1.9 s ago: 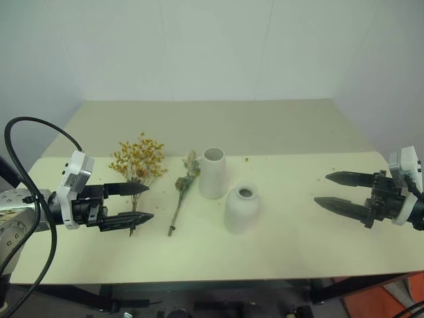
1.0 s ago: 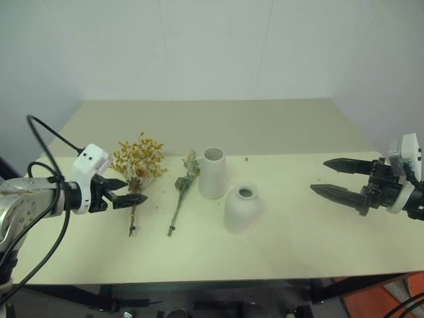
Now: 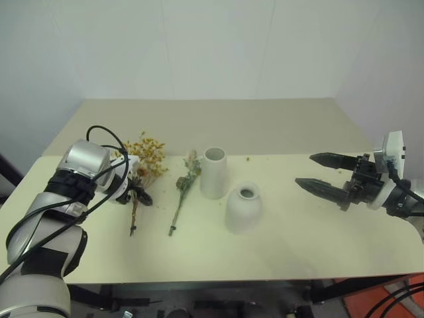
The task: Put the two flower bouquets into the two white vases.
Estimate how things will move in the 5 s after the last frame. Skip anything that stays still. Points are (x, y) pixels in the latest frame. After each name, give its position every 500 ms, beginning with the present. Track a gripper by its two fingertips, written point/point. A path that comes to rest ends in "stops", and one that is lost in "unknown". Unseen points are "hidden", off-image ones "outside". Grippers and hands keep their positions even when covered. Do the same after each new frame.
yellow flower bouquet: (138, 174) (148, 174) (140, 111) (175, 54) (222, 61) (225, 93) (237, 108) (235, 121) stops
green bouquet with yellow ball flower: (185, 187) (186, 187) (188, 186) (189, 185) (189, 185) (189, 185) (189, 185) (189, 185) (189, 185) (186, 182) (158, 50)
left gripper: (131, 195)/(152, 203) (138, 195)/(147, 200) (147, 147)/(149, 149) (193, 95)/(196, 96) (231, 110)/(234, 111) (233, 128)/(237, 129) (206, 132)/(224, 144) (169, 172)/(188, 181) (179, 197)/(190, 204) (178, 205)/(183, 209) (170, 97)/(174, 99)
right gripper: (309, 157)/(295, 180) (309, 158)/(295, 180) (310, 156)/(295, 178) (306, 154)/(291, 177) (306, 156)/(290, 179) (305, 155)/(289, 178) (294, 153)/(281, 176) (271, 155)/(263, 182) (268, 155)/(262, 182) (269, 154)/(263, 181) (278, 162)/(272, 189)

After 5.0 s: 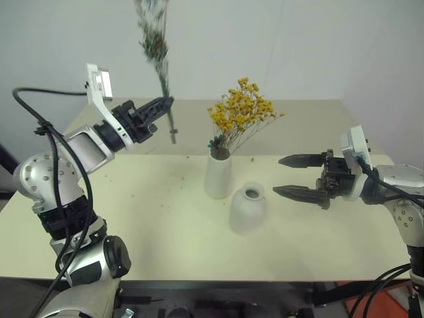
yellow flower bouquet: (237, 122) (237, 122) (237, 122) (237, 122) (237, 122) (235, 121) (232, 120) (231, 119) (231, 119) (231, 119) (225, 119)
green bouquet with yellow ball flower: (158, 50) (242, 68) (266, 87) (268, 135) (269, 183) (268, 183) (266, 182) (261, 179) (259, 177) (278, 151) (306, 108)
left gripper: (170, 97)/(174, 99) (240, 127)/(244, 130) (256, 150)/(260, 152) (251, 157)/(262, 166) (245, 163)/(264, 179) (236, 157)/(253, 175) (227, 153)/(242, 174) (224, 153)/(239, 174) (223, 154)/(238, 175) (223, 154)/(236, 174) (221, 170)/(229, 193)
right gripper: (278, 162)/(272, 189) (281, 172)/(277, 199) (281, 172)/(277, 199) (282, 172)/(278, 199) (283, 171)/(278, 199) (274, 171)/(270, 188) (261, 174)/(258, 183) (250, 177)/(247, 182) (251, 174)/(249, 177) (274, 150)/(273, 154) (299, 116)/(297, 120)

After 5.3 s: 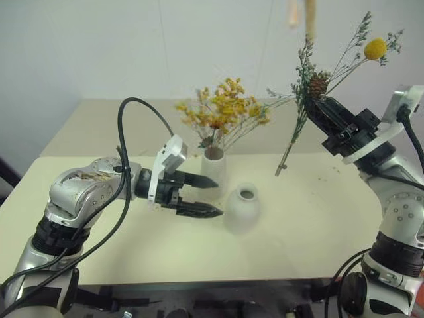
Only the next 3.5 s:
green bouquet with yellow ball flower: (321, 82) (318, 78) (290, 94) (273, 108) (263, 130) (258, 143) (259, 144) (261, 144)
left gripper: (219, 185)/(223, 213) (220, 189)/(222, 216) (223, 190)/(225, 218) (225, 192)/(228, 220) (226, 192)/(229, 220) (217, 190)/(221, 217) (195, 189)/(201, 215) (151, 195)/(160, 222)
right gripper: (309, 96)/(305, 101) (305, 92)/(301, 96) (278, 111)/(274, 116) (262, 124)/(258, 128) (267, 134)/(253, 143) (283, 145)/(266, 163) (303, 157)/(289, 180) (309, 180)/(297, 201)

